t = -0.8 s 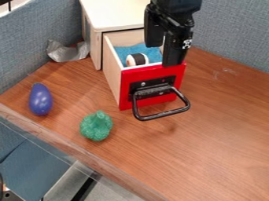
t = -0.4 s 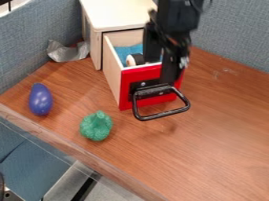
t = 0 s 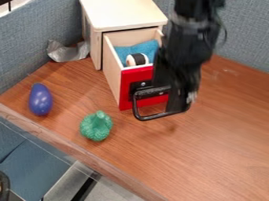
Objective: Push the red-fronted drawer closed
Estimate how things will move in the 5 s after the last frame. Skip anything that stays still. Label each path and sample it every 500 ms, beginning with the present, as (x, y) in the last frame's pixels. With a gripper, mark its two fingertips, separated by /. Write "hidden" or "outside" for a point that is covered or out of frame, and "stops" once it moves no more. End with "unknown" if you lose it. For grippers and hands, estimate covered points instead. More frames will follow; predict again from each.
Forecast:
red-fronted wooden drawer: (142, 70) (142, 70) (142, 70) (142, 70) (143, 68) (142, 65) (136, 58) (131, 52) (129, 50) (128, 46) (126, 42)
black robot gripper: (160, 86)/(174, 111) (167, 120)/(180, 152) (170, 137)/(184, 171) (168, 137)/(185, 167) (169, 128)/(187, 154) (168, 123)/(186, 147) (159, 115)/(177, 137) (147, 106)/(165, 126) (141, 100)/(159, 119) (137, 94)/(154, 112) (133, 86)/(150, 104)

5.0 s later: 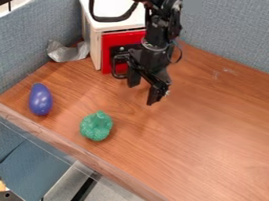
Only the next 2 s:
black robot gripper: (133, 86)/(150, 104) (130, 82)/(147, 100) (128, 78)/(146, 96) (135, 81)/(154, 99) (141, 79)/(159, 99)

